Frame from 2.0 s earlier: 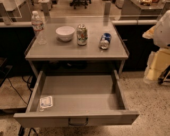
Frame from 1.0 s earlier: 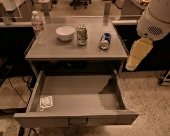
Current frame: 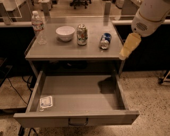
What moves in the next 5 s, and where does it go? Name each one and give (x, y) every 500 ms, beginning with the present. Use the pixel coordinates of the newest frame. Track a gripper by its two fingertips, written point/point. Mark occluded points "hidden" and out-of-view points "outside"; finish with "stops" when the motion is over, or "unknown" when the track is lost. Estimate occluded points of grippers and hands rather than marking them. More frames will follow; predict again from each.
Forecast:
robot gripper with yellow fingers: (122, 58)/(141, 30) (122, 53)/(142, 31) (117, 50)/(141, 33) (110, 47)/(139, 34) (106, 44)/(136, 34) (97, 39)/(127, 34) (93, 38)/(123, 34) (92, 37)/(121, 33) (91, 36)/(120, 32) (92, 37)/(121, 33) (92, 38)/(121, 34)

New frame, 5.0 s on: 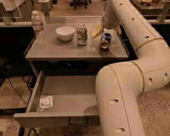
blue Pepsi can: (105, 41) (105, 41) (105, 41) (105, 41) (105, 41) (106, 41) (106, 41) (108, 37) (111, 33) (109, 33) (108, 32)
robot gripper with yellow fingers: (92, 38)/(121, 34) (92, 39)/(120, 35) (91, 41)/(119, 36) (91, 43)/(119, 38) (92, 45)/(116, 40) (96, 46)/(113, 41) (99, 46)/(111, 41) (101, 42)/(113, 37) (104, 37)/(114, 32) (102, 37)/(112, 31) (102, 37)/(111, 30)

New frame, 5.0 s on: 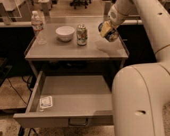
blue Pepsi can: (108, 32) (108, 39) (106, 46) (103, 47) (101, 51) (100, 56) (100, 72) (100, 74) (97, 80) (97, 81) (96, 83)
robot gripper with yellow fingers: (102, 37)/(111, 30) (102, 44)/(111, 36) (100, 50)/(108, 42) (96, 52)/(105, 44) (94, 56)/(103, 47) (93, 61)/(101, 52) (93, 78)/(101, 68) (92, 80)/(101, 71) (90, 86)/(99, 78) (90, 87)/(98, 78) (89, 88)/(98, 80)

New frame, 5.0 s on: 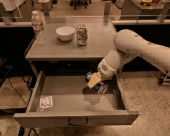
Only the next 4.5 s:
blue Pepsi can: (96, 83) (96, 83) (93, 86) (93, 88) (91, 94) (91, 94) (91, 94) (91, 95) (90, 95) (90, 95)
robot gripper with yellow fingers: (89, 88)/(98, 80) (89, 88)/(98, 80) (87, 90)/(96, 84) (86, 92)/(96, 86) (84, 97)/(97, 93) (84, 97)/(96, 93) (84, 97)/(96, 93) (84, 97)/(96, 93) (84, 98)/(97, 93) (83, 98)/(97, 93)

